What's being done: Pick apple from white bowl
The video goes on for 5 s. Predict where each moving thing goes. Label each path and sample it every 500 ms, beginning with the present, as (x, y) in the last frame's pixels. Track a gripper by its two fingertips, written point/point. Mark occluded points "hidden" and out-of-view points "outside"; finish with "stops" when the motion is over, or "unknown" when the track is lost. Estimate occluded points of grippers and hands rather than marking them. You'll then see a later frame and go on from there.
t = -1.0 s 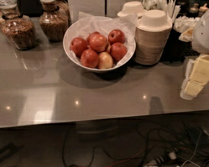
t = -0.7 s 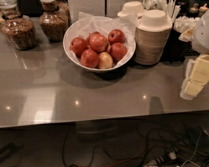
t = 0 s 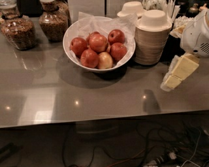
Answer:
robot gripper: (164, 89)/(171, 34) (142, 74)/(157, 24) (125, 59)/(139, 13) (114, 49)/(126, 4) (113, 48)/(125, 3) (104, 41)/(112, 12) (100, 43)/(106, 17) (98, 46)/(105, 19) (97, 45)/(102, 25) (97, 48)/(103, 25) (96, 50)/(102, 27)

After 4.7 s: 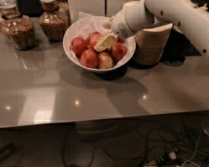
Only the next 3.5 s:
red apple: (99, 43) (99, 43) (99, 43) (99, 43) (98, 43) (97, 42) (96, 36) (97, 32)
robot gripper: (96, 49)/(103, 25) (96, 50)/(102, 28) (95, 51)/(101, 32) (95, 51)/(101, 34) (94, 51)/(100, 34) (93, 50)/(100, 33) (93, 45)/(99, 27) (93, 42)/(99, 23)

